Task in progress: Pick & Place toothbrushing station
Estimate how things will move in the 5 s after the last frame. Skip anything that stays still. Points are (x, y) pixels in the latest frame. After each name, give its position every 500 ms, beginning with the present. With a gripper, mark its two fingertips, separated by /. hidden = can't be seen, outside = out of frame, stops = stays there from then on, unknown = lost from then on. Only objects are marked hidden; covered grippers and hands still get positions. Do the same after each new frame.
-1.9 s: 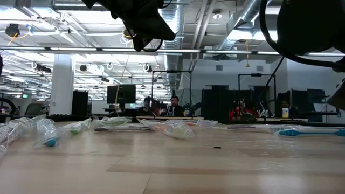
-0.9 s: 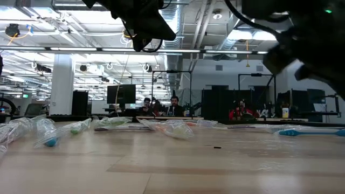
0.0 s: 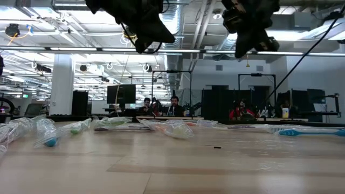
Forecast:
robot's left gripper: (174, 42)/(174, 42) (171, 64)/(171, 64) (192, 72)/(192, 72) (188, 93)/(188, 93) (188, 95)/(188, 96) (187, 108)/(188, 108) (184, 110)/(187, 108) (181, 112)/(184, 110) (175, 82)/(178, 79) (163, 74)/(166, 71) (163, 64)/(167, 60)
robot's right gripper: (237, 56)/(237, 56) (226, 62)/(226, 62) (221, 60)/(221, 60) (219, 40)/(219, 40) (212, 37)/(212, 37) (210, 34)/(210, 34) (209, 32)/(209, 32) (200, 50)/(200, 50) (201, 86)/(203, 87) (190, 98)/(194, 101) (199, 112)/(203, 113)

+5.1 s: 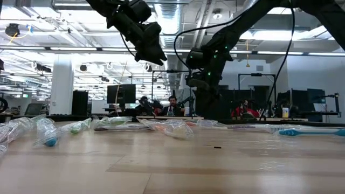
orange toothbrush in clear wrapper: (194, 123) (194, 124) (194, 124) (196, 115) (200, 90) (202, 73) (200, 64) (199, 61) (199, 61) (198, 63) (197, 64)
robot's left gripper: (163, 64)/(167, 60) (166, 63)/(169, 58) (166, 63)/(169, 58) (168, 62)/(171, 57) (167, 62)/(169, 58) (176, 51)/(176, 44) (180, 65)/(180, 58) (181, 65)/(181, 58) (181, 64)/(181, 61) (179, 64)/(179, 63) (177, 66)/(177, 65)
robot's right gripper: (197, 111)/(201, 113) (197, 121)/(200, 122) (204, 123)/(205, 123) (211, 121)/(211, 121) (214, 87)/(214, 87) (221, 70)/(221, 70) (220, 64)/(220, 64) (219, 62)/(219, 62) (219, 62)/(219, 62) (218, 62)/(218, 63) (197, 18)/(198, 25)

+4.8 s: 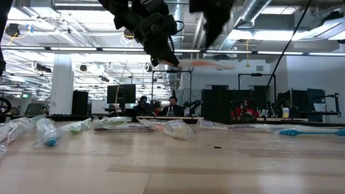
robot's left gripper: (178, 65)/(178, 65) (180, 62)/(180, 61) (180, 13)/(180, 13) outside outside outside outside outside outside outside outside
robot's right gripper: (208, 44)/(207, 48) outside outside outside outside outside outside outside outside outside outside

